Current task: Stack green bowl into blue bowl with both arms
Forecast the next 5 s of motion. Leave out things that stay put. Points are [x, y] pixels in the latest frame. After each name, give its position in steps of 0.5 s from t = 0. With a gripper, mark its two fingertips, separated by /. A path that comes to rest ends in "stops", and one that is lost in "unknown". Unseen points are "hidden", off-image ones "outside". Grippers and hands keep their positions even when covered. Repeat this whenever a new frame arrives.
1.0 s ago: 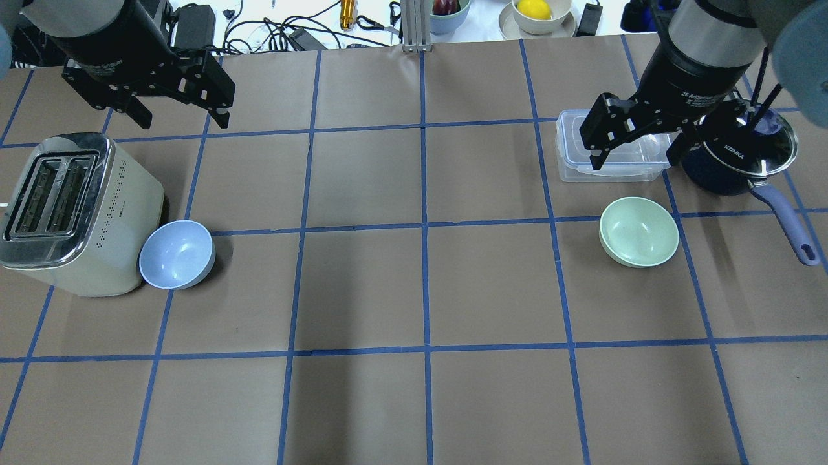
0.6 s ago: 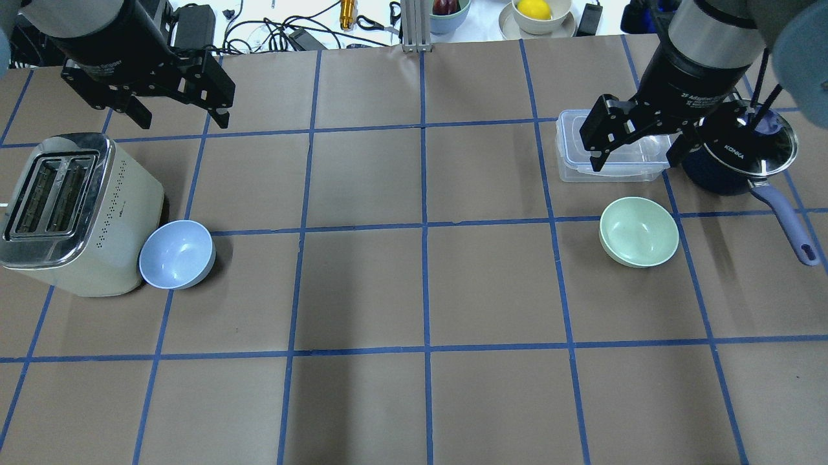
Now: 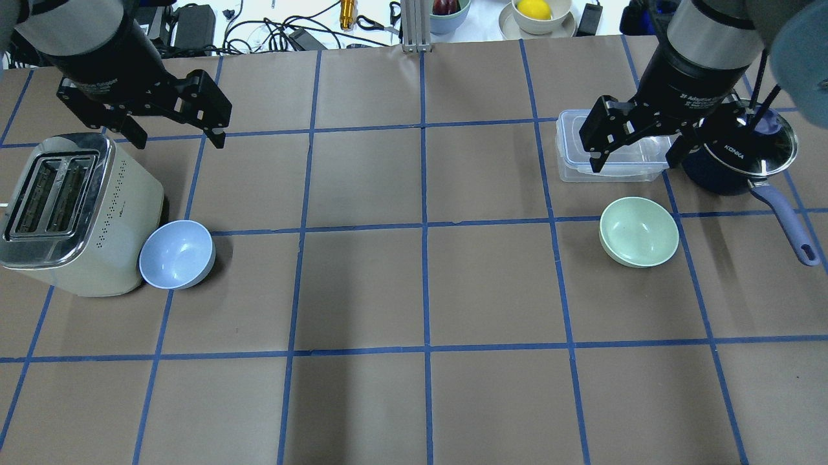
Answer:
blue bowl: [177, 254] [177, 254] [177, 254] [177, 255] [178, 257] [191, 254] [272, 243] [353, 231] [398, 221] [414, 213] [417, 212]
green bowl: [639, 232] [639, 232] [639, 232] [639, 232] [639, 232] [639, 232] [639, 231] [638, 229] [641, 215] [647, 192] [567, 177]
robot's left gripper: [148, 145]/[220, 144] [151, 213]/[215, 206] [173, 263]/[225, 256] [187, 272]/[231, 271] [207, 276]/[230, 276] [219, 254]/[222, 254] [269, 227]/[271, 227] [397, 217]/[399, 217] [438, 218]/[440, 218] [433, 197]/[460, 195] [304, 152]/[358, 151]
robot's right gripper: [596, 167]/[666, 164] [596, 168]/[666, 164] [599, 168]/[668, 165] [652, 159]/[715, 159] [666, 189]/[719, 192] [651, 213]/[700, 216] [645, 233]/[688, 236] [661, 239]/[668, 240] [673, 222]/[676, 223] [674, 196]/[677, 196] [600, 186]/[603, 186]

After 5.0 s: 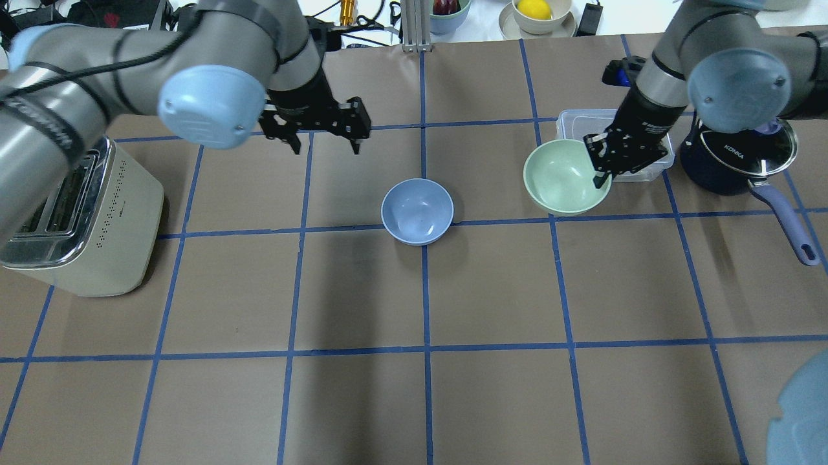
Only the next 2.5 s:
green bowl: [567, 177] [475, 185] [428, 197] [414, 200] [417, 208] [417, 208]
robot's left gripper: [304, 152]/[358, 151] [167, 137]/[230, 132] [181, 157]/[249, 153] [156, 143]/[223, 143] [147, 129]/[215, 127] [154, 134]/[221, 129]
robot's right gripper: [600, 186]/[603, 186] [492, 197]/[495, 197] [454, 209]/[457, 209] [447, 211]/[450, 211] [439, 200]/[469, 204] [494, 149]/[547, 156]

